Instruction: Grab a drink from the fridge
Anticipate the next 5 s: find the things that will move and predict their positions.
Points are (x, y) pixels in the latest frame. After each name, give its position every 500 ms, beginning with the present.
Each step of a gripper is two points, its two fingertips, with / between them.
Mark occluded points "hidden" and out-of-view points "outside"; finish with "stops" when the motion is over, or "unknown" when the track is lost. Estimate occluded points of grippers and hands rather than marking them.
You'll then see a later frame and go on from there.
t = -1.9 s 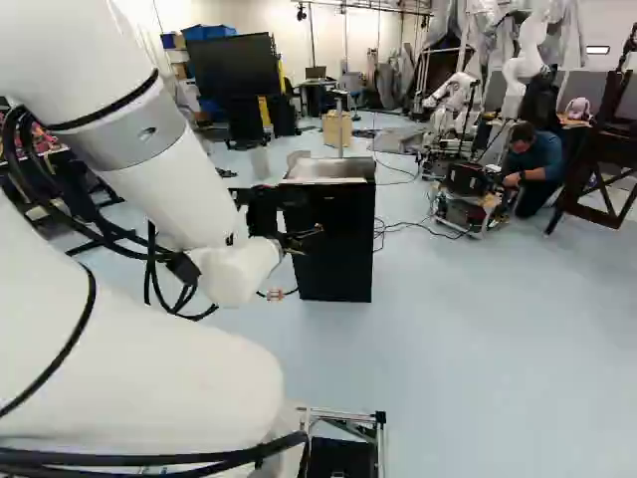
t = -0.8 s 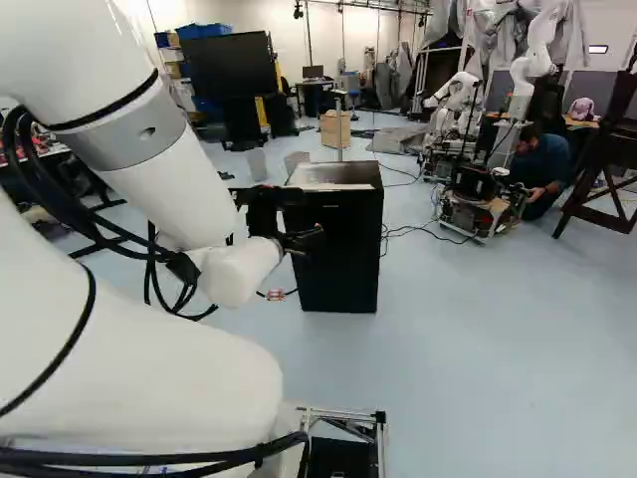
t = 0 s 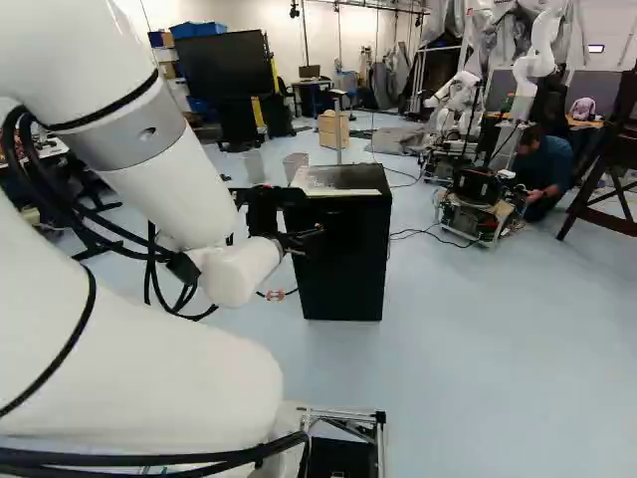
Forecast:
black mini fridge door: (339, 257) (344, 260) (352, 263) (360, 266) (369, 269) stops
black gripper with orange fingertips: (321, 228)/(272, 218) (321, 228)/(272, 218) (321, 228)/(272, 218) (321, 228)/(272, 218) (321, 228)/(271, 217) (319, 226)/(270, 214) (316, 222)/(268, 210) (315, 221)/(269, 207) (316, 225)/(274, 210) (316, 227)/(280, 211) (315, 228)/(284, 212)

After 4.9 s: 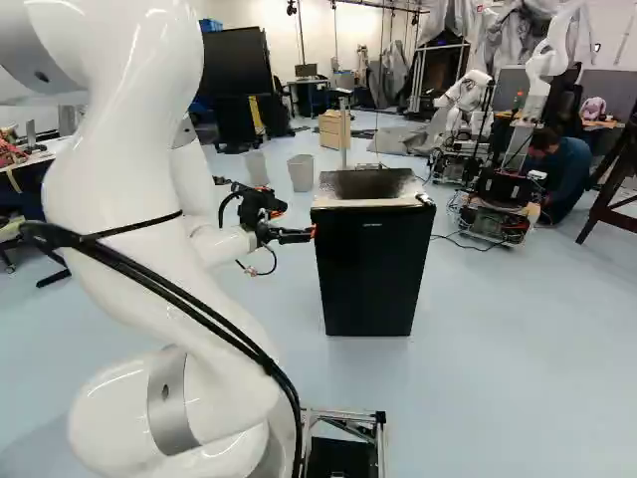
black gripper with orange fingertips: (316, 228)/(284, 212) (315, 230)/(286, 214) (315, 232)/(289, 215) (318, 232)/(294, 215) (325, 230)/(302, 213) (331, 230)/(310, 212) (334, 230)/(313, 211) (336, 234)/(315, 215) (338, 241)/(317, 221) (335, 248)/(313, 227) (327, 250)/(305, 229)

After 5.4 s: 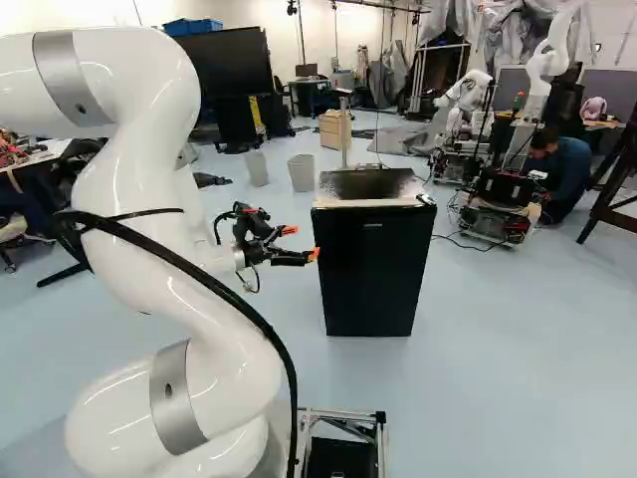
black mini fridge door: (371, 270) (371, 270) (371, 270) (371, 270) (371, 270) (371, 270) (371, 270) (372, 271) (373, 276) (374, 282) (377, 286)
black gripper with orange fingertips: (320, 249)/(298, 229) (312, 245)/(292, 225) (310, 241)/(290, 219) (312, 238)/(294, 216) (316, 237)/(299, 214) (320, 236)/(304, 212) (327, 236)/(313, 211) (332, 237)/(317, 211) (335, 242)/(319, 217) (337, 250)/(321, 226) (343, 260)/(325, 236)

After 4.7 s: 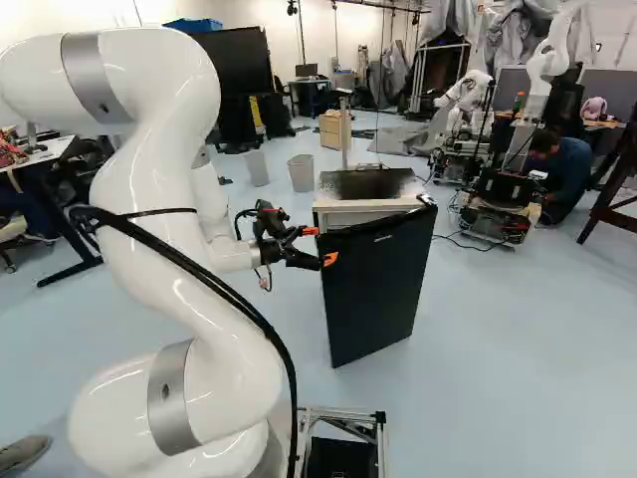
black mini fridge door: (375, 284) (378, 287) (381, 290) (385, 293) (391, 297) (397, 300) (405, 304) (413, 308) (423, 311) (434, 313) (444, 313)
black gripper with orange fingertips: (338, 254)/(321, 230) (347, 265)/(327, 239) (355, 275)/(332, 248) (366, 287)/(342, 257) (382, 300)/(359, 266) (397, 312)/(376, 274) (416, 330)/(397, 285) (435, 349)/(420, 296) (453, 357)/(442, 300) (470, 358)/(463, 300) (487, 358)/(485, 300)

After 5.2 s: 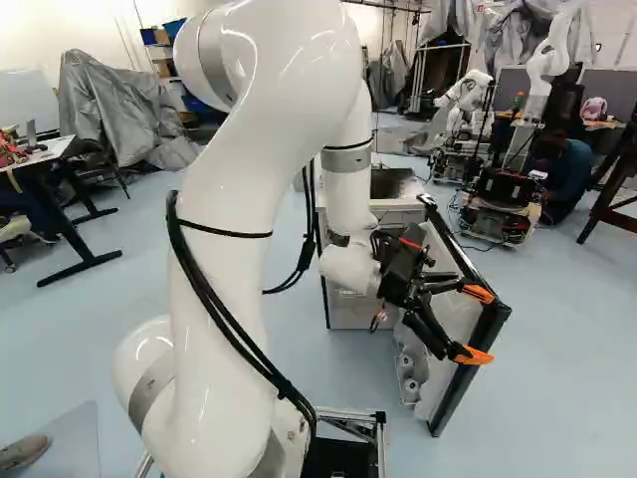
black mini fridge door: (448, 314) (456, 314) (464, 313) stops
black gripper with orange fingertips: (494, 358)/(494, 300) (512, 356)/(514, 299) (527, 354)/(535, 297) (532, 356)/(536, 298) (530, 340)/(513, 284) (507, 317)/(474, 268) (476, 298)/(436, 258) (442, 282)/(400, 251) (416, 266)/(374, 243) (390, 250)/(347, 235) (379, 244)/(338, 232)

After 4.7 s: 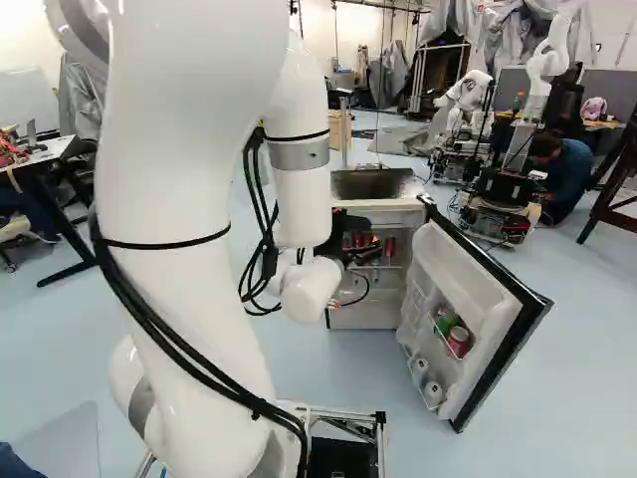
black gripper with orange fingertips: (379, 244)/(336, 232) (379, 245)/(339, 233) (380, 245)/(342, 234) (379, 247)/(345, 237) (379, 250)/(347, 239) (381, 252)/(350, 242) (386, 253)/(355, 245) (391, 255)/(360, 247) stops

